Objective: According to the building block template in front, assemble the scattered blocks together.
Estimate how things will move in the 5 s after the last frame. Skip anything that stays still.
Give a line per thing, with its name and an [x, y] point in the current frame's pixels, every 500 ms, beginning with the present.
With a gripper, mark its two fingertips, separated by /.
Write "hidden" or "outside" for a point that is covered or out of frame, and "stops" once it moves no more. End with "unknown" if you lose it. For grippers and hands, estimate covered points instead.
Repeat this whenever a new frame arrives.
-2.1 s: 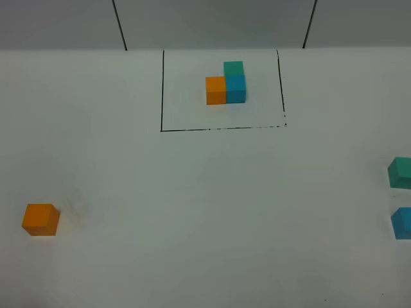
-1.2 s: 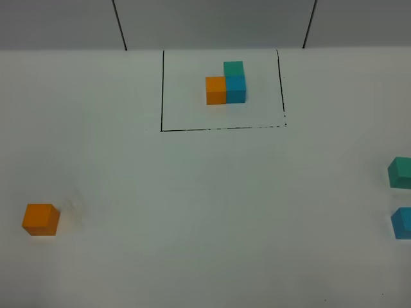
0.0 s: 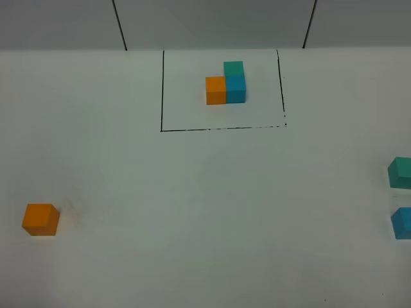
orange cube: [41, 219] [41, 219] [41, 219] [41, 219] [41, 219] [41, 219] [41, 219] [42, 218] [44, 218] [105, 185] [157, 161]
left gripper: outside outside outside [4, 235]/[0, 236] [28, 221]/[0, 223] [56, 216]/[0, 218] [59, 221]/[5, 222] [55, 229]/[13, 230] [50, 238]/[22, 238] [107, 202]/[92, 187] [153, 176]/[146, 155]

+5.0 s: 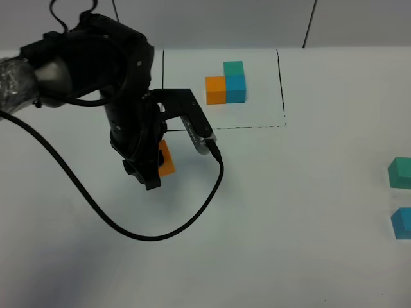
orange cube: [161, 159] [184, 167] [207, 175] [213, 181] [217, 186] stops
left gripper: [156, 174]/[150, 153] [179, 181]/[175, 160] [202, 187]/[201, 166] [208, 194]/[207, 172] [213, 198]/[212, 177] [213, 199]/[212, 177] [213, 202]/[212, 174] [201, 193]/[197, 162] [173, 165]/[163, 141] [144, 137]/[128, 121] [68, 152]/[54, 141]

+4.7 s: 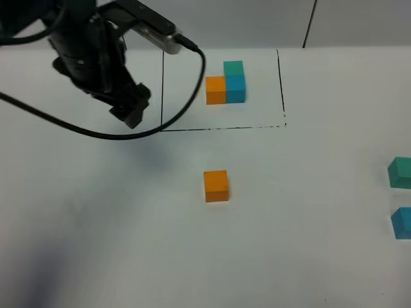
left gripper: [134, 126]/[116, 114] [31, 167]/[19, 157] outside outside outside outside outside outside outside outside outside

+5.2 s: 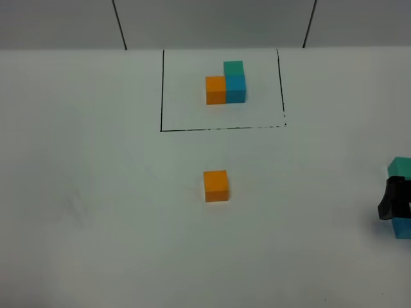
blue cube: [408, 223] [408, 223] [408, 223] [408, 223] [396, 216] [352, 204] [297, 191] [260, 187] [253, 184] [242, 187] [240, 187]
right gripper: [382, 219]/[410, 219] [383, 226]/[410, 226] [385, 233]/[410, 233] [386, 240]/[410, 237] [386, 237]/[406, 224] [352, 223]/[363, 204] [301, 205]/[304, 185] [267, 198]/[265, 176] [261, 196]/[260, 174] [251, 198]/[249, 177] [249, 198]/[247, 177]

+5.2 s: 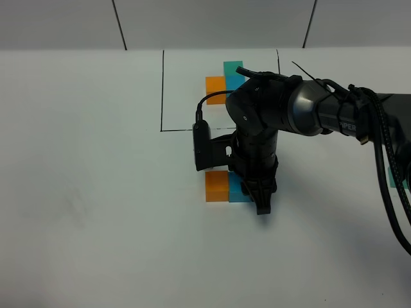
green cube: [404, 173] [404, 173] [404, 173] [404, 173] [404, 173] [404, 173] [405, 173] [406, 173] [355, 121] [271, 131] [255, 138]
right gripper: [249, 198]/[247, 176] [249, 200]/[247, 174] [249, 202]/[247, 171] [266, 189]/[259, 169] [348, 149]/[366, 147] [383, 151]/[410, 150] [387, 164]/[410, 161] [392, 172]/[410, 169] [340, 118]/[369, 118] [256, 130]/[283, 127] [241, 136]/[268, 134]

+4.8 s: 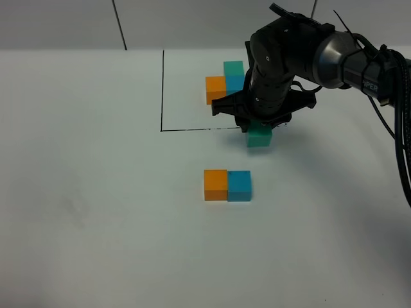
green cube: [259, 133] [248, 148] [240, 157] [240, 158] [241, 160] [240, 162] [238, 164] stops
right gripper: [245, 132]/[272, 130] [234, 145]/[261, 142] [227, 156]/[253, 154] [227, 158]/[253, 156] [227, 160]/[254, 159] [226, 161]/[253, 161] [225, 165]/[251, 164] [224, 166]/[251, 165] [224, 167]/[250, 166] [224, 167]/[250, 166] [209, 163]/[257, 158]

